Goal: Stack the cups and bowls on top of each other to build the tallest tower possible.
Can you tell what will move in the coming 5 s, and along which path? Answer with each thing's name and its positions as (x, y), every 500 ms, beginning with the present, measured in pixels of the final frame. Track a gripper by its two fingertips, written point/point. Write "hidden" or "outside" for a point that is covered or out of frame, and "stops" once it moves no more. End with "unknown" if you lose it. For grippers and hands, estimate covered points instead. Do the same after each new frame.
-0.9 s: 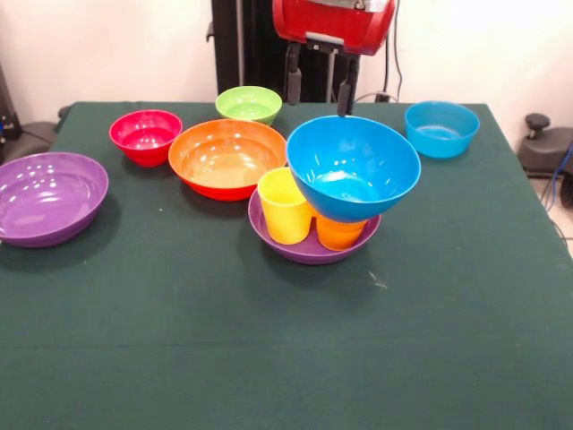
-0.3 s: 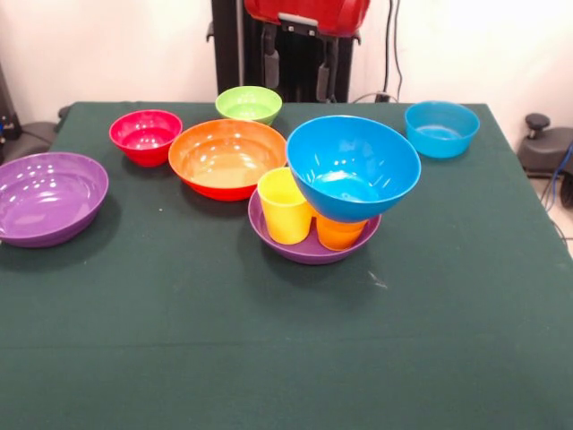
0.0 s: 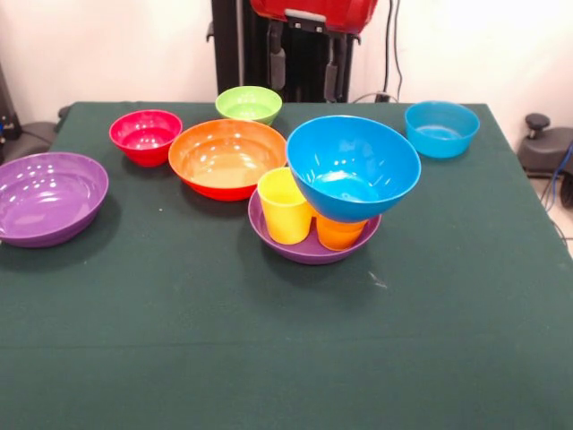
gripper: (326, 99)/(285, 89) (316, 106)/(276, 97) (233, 132)/(198, 122) (166, 150)/(134, 141) (131, 170)/(99, 163) (132, 174)/(101, 167) (152, 159)/(123, 154) (162, 148)/(133, 142) (158, 154)/(129, 149) (153, 174)/(124, 169) (152, 201)/(123, 197)

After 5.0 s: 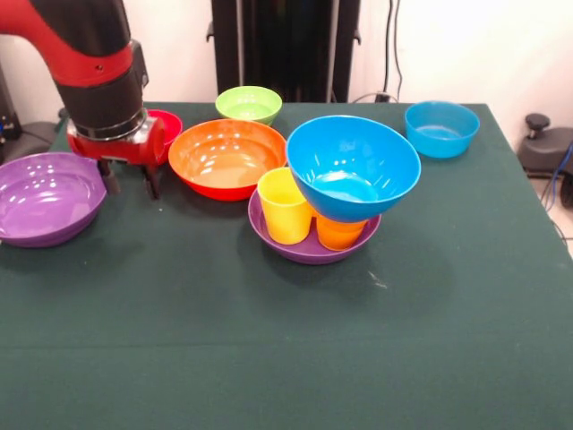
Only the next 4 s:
gripper: (152, 201)/(123, 197) (146, 210)/(117, 207) (127, 187)/(96, 182) (114, 177)/(83, 172) (123, 184)/(92, 180) (127, 192)/(98, 188) (124, 193)/(95, 189) (115, 203)/(86, 199) (107, 225)/(79, 221)

